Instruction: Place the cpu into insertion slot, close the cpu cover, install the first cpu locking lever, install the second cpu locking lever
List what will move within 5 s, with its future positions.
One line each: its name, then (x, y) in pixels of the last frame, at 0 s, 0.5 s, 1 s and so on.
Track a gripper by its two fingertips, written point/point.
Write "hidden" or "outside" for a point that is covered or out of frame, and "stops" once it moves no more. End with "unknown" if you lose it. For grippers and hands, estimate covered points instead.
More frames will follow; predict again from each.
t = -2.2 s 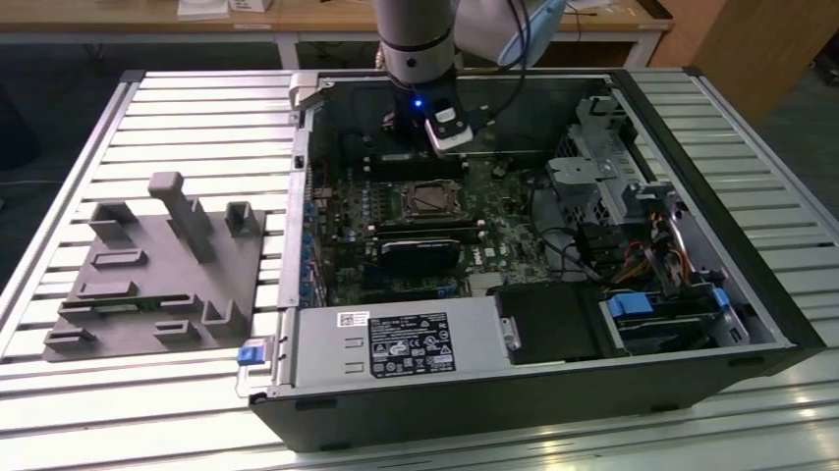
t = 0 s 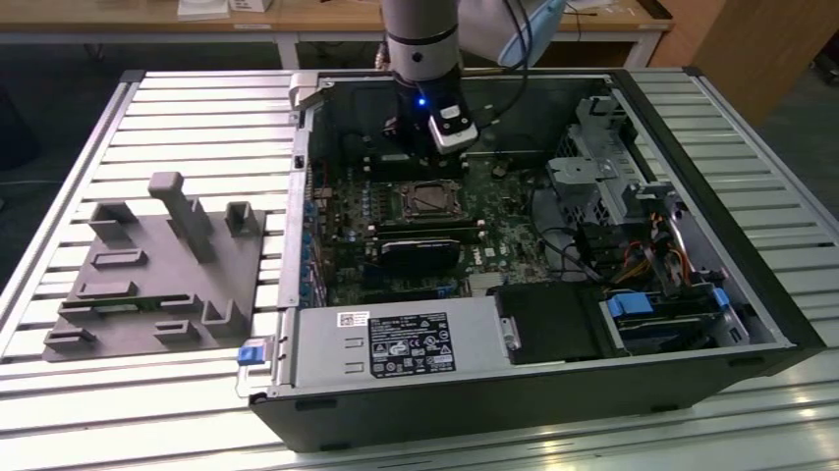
gripper: (436, 183)/(436, 183) (437, 187)/(437, 187) (435, 191)/(434, 190) (431, 196)/(431, 196) (430, 200)/(430, 200) (430, 200)/(430, 200) (433, 200)/(432, 200) (433, 201)/(433, 201) (434, 204)/(434, 204) (434, 202)/(434, 202) (435, 197)/(434, 197)

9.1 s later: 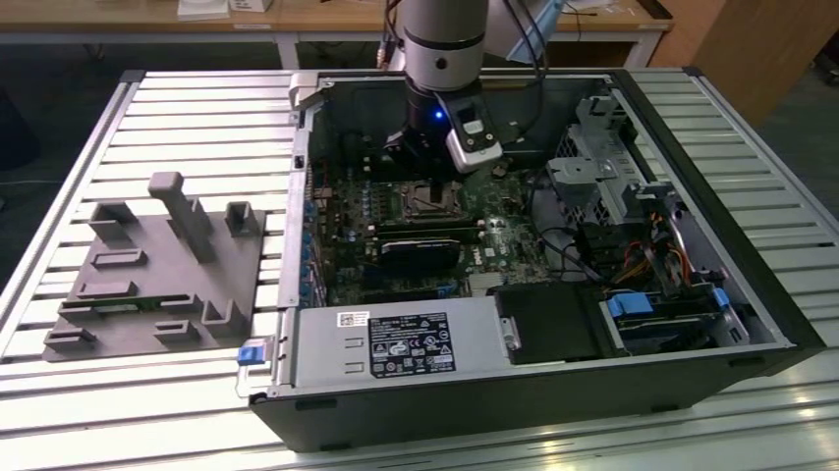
gripper: (438, 209)/(438, 208) (439, 213)/(439, 213) (439, 216)/(438, 216) (436, 217)/(436, 217) (433, 218)/(432, 218) (427, 220)/(427, 220) (423, 222)/(422, 222) (419, 223)/(419, 223) stops

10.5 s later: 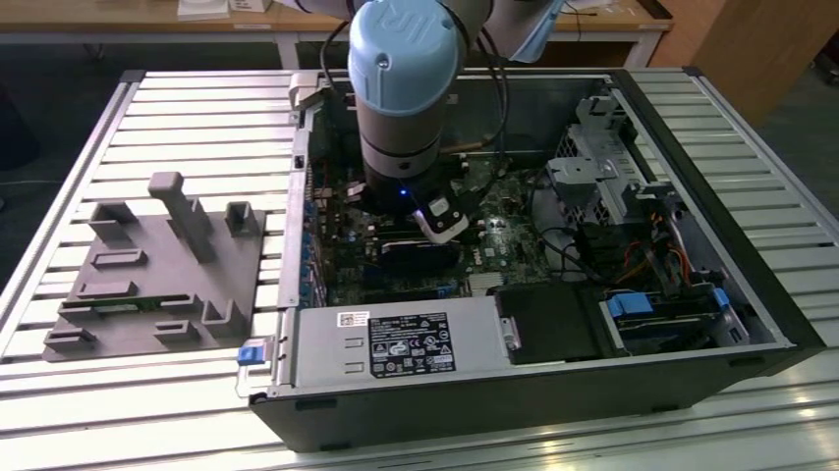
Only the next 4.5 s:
gripper: (401, 229)/(401, 229) (401, 228)/(401, 228) (401, 223)/(401, 223) (401, 218)/(401, 218) (403, 224)/(403, 224) (412, 225)/(411, 225) (420, 221)/(420, 221) (427, 218)/(427, 218) (433, 215)/(433, 215) (433, 210)/(432, 210)

